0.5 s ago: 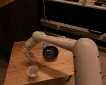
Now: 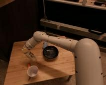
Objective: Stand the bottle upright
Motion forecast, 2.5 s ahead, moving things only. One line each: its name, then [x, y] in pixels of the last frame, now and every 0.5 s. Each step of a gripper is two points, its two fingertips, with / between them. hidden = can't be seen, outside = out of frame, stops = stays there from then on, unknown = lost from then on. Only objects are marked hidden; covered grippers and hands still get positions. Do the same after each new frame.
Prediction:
clear plastic bottle with label: [30, 55] [30, 56] [30, 56] [30, 56] [29, 57] [28, 58]
robot's right gripper: [22, 52]/[23, 48] [22, 52]/[23, 48] [23, 52]/[24, 49] [23, 54]/[24, 47] [22, 54]/[24, 47] [22, 55]/[25, 46]

